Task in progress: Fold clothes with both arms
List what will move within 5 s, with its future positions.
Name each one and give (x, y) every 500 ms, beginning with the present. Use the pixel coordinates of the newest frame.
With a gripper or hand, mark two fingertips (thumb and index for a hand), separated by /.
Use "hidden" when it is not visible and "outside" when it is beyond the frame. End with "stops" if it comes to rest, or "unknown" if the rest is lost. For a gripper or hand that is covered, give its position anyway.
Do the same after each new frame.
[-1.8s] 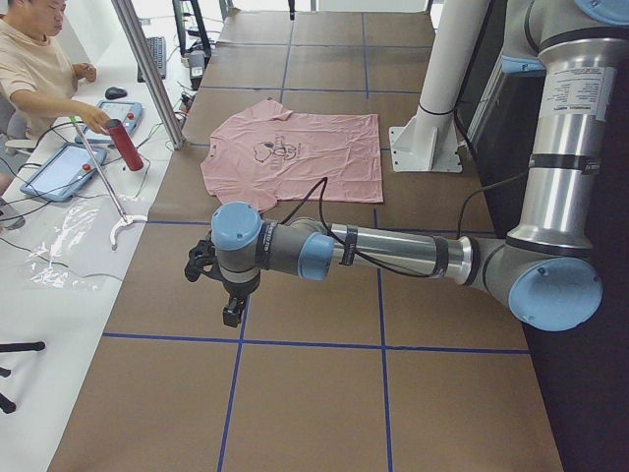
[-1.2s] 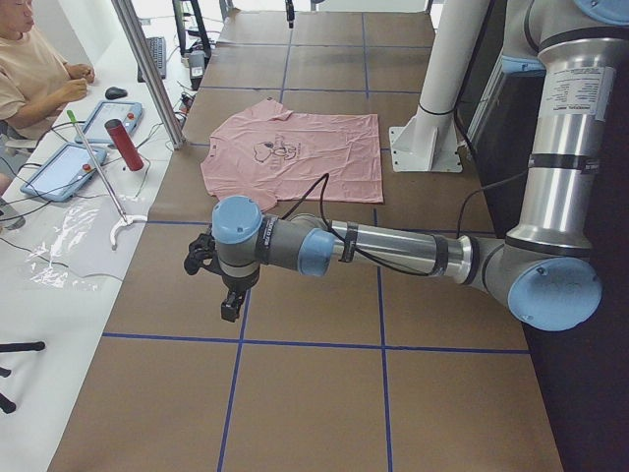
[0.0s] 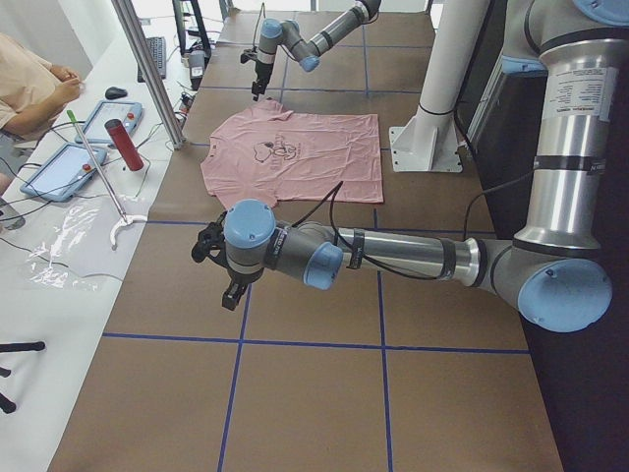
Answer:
hand on the left: (76, 81)/(81, 86) (75, 81)/(81, 86) (75, 81)/(81, 86) (74, 82)/(80, 86) (77, 79)/(83, 83) (85, 73)/(91, 76) (93, 67)/(99, 69) stops
hand on the right: (75, 74)/(80, 81) (74, 75)/(80, 81) (74, 77)/(80, 82) (74, 78)/(79, 83) (76, 75)/(82, 80) (83, 69)/(89, 73) (89, 63)/(97, 66) stops
robot's left gripper: (235, 301)/(253, 270) (235, 300)/(253, 269) (236, 299)/(254, 268) (236, 299)/(254, 268) (236, 299)/(254, 268) (236, 298)/(254, 267) (236, 298)/(254, 267) (236, 297)/(254, 266) (236, 294)/(254, 263) (237, 284)/(254, 252) (245, 240)/(257, 212)
robot's right gripper: (255, 101)/(262, 95) (260, 101)/(266, 95) (264, 99)/(268, 94) (265, 100)/(269, 95) (266, 100)/(270, 96) (268, 100)/(269, 98) (266, 100)/(267, 100) (261, 111)/(261, 110) (252, 117)/(252, 116) (250, 121)/(254, 116) (260, 110)/(267, 101)

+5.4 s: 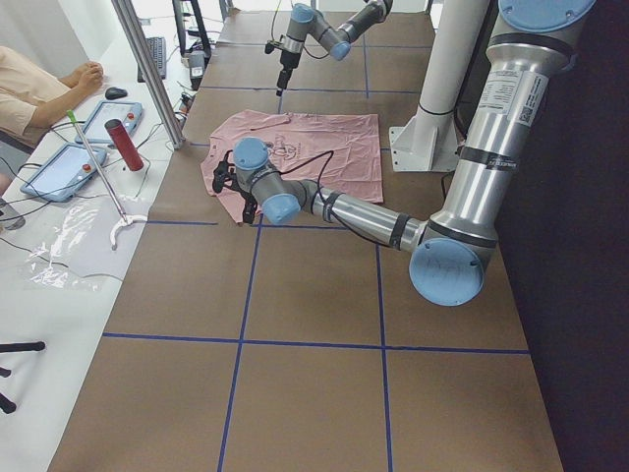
robot's left gripper: (251, 220)/(258, 194) (249, 221)/(252, 197) (230, 225)/(234, 203) (230, 226)/(234, 209) (233, 226)/(236, 214) (234, 225)/(237, 216) (235, 225)/(237, 217) (238, 217)/(238, 217) (246, 189)/(246, 189) (249, 175)/(249, 175) (242, 174)/(242, 173)
robot's right gripper: (278, 96)/(282, 90) (293, 85)/(296, 80) (295, 79)/(296, 74) stops

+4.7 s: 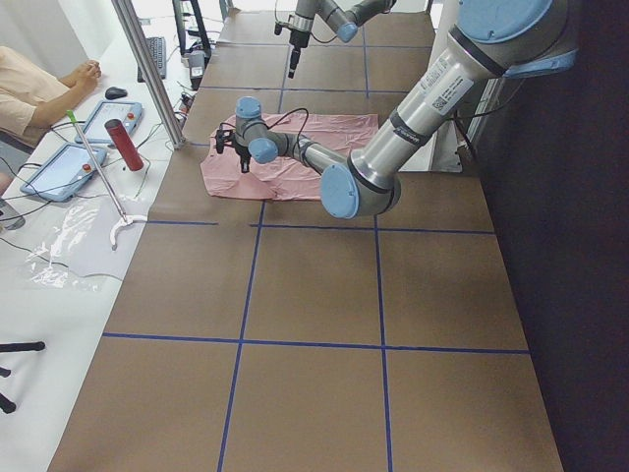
robot's left gripper: (245, 173)/(245, 173) (240, 174)/(240, 174) (241, 175)/(242, 165) (230, 154)/(234, 131) (189, 128)/(201, 105) (179, 125)/(192, 102) (183, 154)/(194, 131) (193, 170)/(203, 146) (202, 174)/(212, 150) (206, 173)/(216, 149) (207, 170)/(216, 146)
robot's right gripper: (290, 78)/(291, 72) (291, 81)/(292, 74) (291, 81)/(292, 75) (290, 81)/(291, 74) (290, 83)/(291, 76) (294, 90)/(295, 83) (310, 104)/(311, 97) (330, 113)/(335, 107) (352, 119)/(360, 111) (367, 118)/(375, 111) (373, 119)/(380, 112)

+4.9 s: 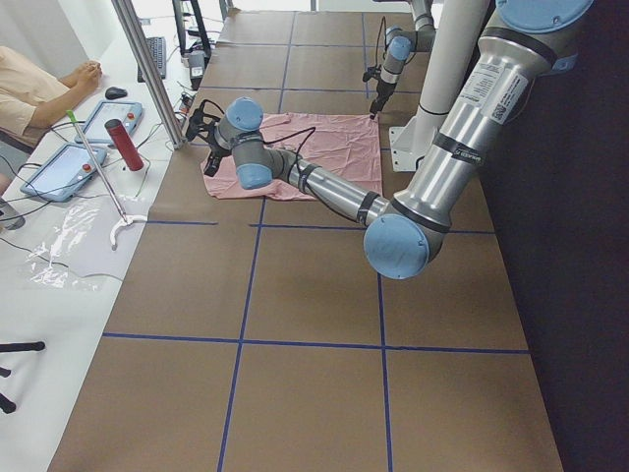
robot's left gripper: (207, 171)/(216, 146) (208, 170)/(217, 146) (214, 169)/(220, 143) (237, 174)/(241, 148) (292, 178)/(288, 153) (357, 198)/(347, 177) (382, 205)/(371, 189) (386, 205)/(377, 193) (381, 197)/(381, 197) (400, 181)/(399, 181) (391, 165)/(390, 164)
robot's right gripper: (372, 119)/(379, 111) (375, 119)/(379, 115) (375, 119)/(378, 116) (374, 116)/(374, 116) (372, 112)/(372, 112) (373, 110)/(373, 110) (374, 111)/(374, 110) (374, 111)/(374, 110) (374, 111)/(374, 110) (380, 100)/(380, 100) (371, 89)/(371, 88)

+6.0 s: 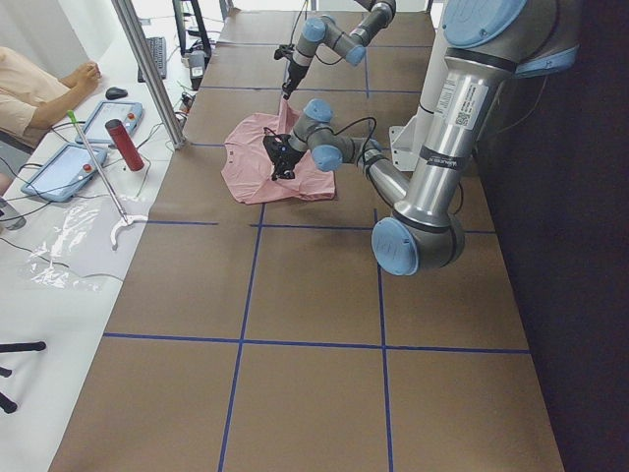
robot's left gripper: (274, 180)/(273, 179) (252, 183)/(251, 183) (245, 193)/(245, 192) (244, 195)/(244, 194) (244, 195)/(243, 193) (245, 196)/(243, 190) (244, 187)/(242, 179) (242, 186)/(241, 180) stops
robot's right gripper: (285, 99)/(285, 99) (262, 108)/(262, 107) (257, 114)/(257, 113) (253, 115)/(253, 115) (252, 114)/(252, 114) (247, 114)/(253, 109) (257, 111)/(268, 104) (291, 112)/(302, 106) (306, 118)/(318, 113) stops

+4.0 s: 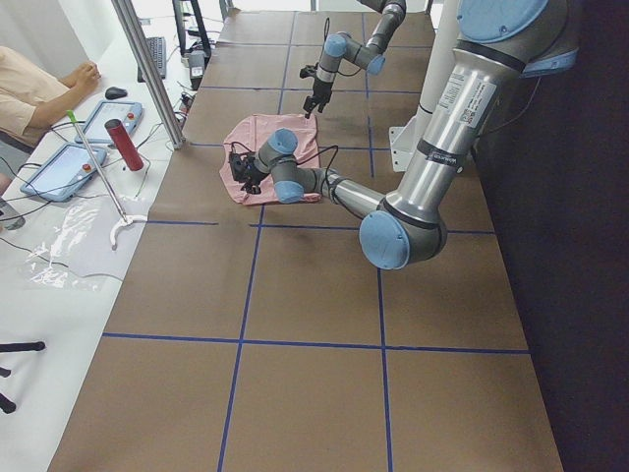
pink printed T-shirt: (272, 159) (272, 159) (272, 159) (275, 158) (279, 154) (284, 150) (293, 146) (309, 141) (326, 135) (335, 132) (335, 132)
robot's left gripper: (243, 190)/(242, 183) (244, 190)/(242, 184) (244, 191)/(242, 184) (243, 190)/(242, 184) (243, 189)/(242, 182) (244, 184)/(242, 176) (252, 170)/(250, 158) (267, 155)/(263, 142) (296, 152)/(290, 137) (334, 165)/(325, 151) (350, 174)/(341, 161)
robot's right gripper: (306, 118)/(318, 113) (309, 119)/(320, 113) (309, 118)/(318, 113) (309, 118)/(317, 114) (312, 117)/(314, 116) (316, 114)/(316, 113) (351, 98)/(351, 98) (388, 92)/(388, 92) (388, 96)/(391, 90) (345, 88)/(355, 82) (322, 86)/(333, 79)

